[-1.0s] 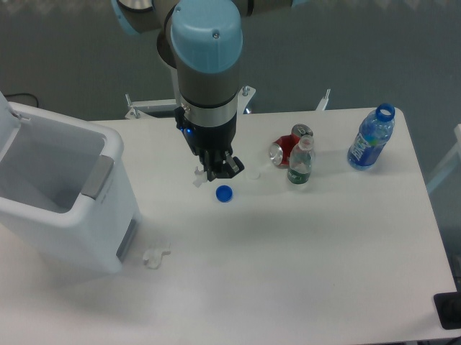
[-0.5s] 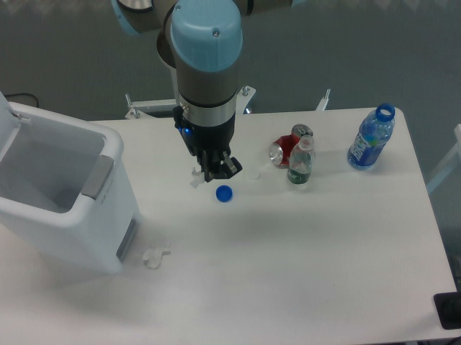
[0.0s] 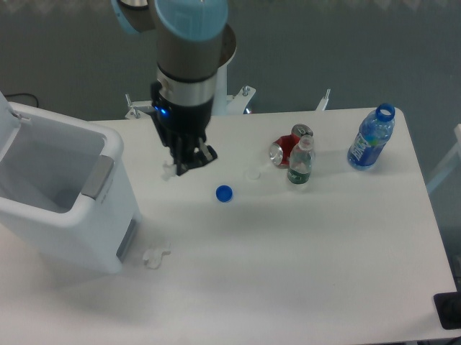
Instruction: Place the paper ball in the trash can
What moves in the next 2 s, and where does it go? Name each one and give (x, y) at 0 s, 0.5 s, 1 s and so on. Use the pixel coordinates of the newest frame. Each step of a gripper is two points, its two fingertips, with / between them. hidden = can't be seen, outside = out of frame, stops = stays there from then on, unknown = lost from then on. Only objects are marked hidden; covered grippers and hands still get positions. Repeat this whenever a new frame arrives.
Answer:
white crumpled paper ball: (171, 170) (109, 148) (47, 158) hidden hidden
gripper: (182, 171)/(182, 171) (120, 147)/(120, 147) (57, 163)/(52, 158) (47, 176)/(19, 142) (88, 183)/(59, 153)

